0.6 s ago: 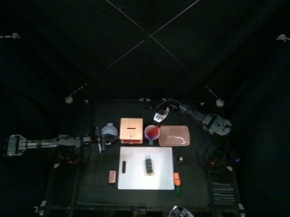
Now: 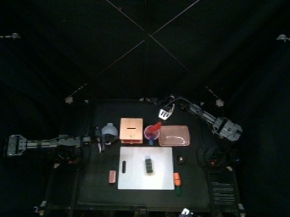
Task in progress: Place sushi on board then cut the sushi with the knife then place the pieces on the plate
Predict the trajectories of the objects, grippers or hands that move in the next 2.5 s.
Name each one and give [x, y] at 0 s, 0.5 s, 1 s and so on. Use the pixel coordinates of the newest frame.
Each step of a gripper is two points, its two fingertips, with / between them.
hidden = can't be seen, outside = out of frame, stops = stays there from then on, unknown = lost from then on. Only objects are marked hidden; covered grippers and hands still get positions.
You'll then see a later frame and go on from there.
red plastic knife: [157, 126] [163, 125] [163, 141] [159, 148] [156, 154] [154, 154]
robot's left gripper: [116, 136]/[116, 137] [116, 135]/[116, 135] [117, 144]/[117, 144] [125, 148]/[125, 154] [131, 148]/[129, 159] [136, 149]/[135, 159]
robot's right gripper: [162, 123]/[163, 122] [170, 121]/[170, 120] [172, 140]/[173, 139] [170, 151]/[170, 149] [167, 155]/[167, 154] [164, 156]/[164, 155]

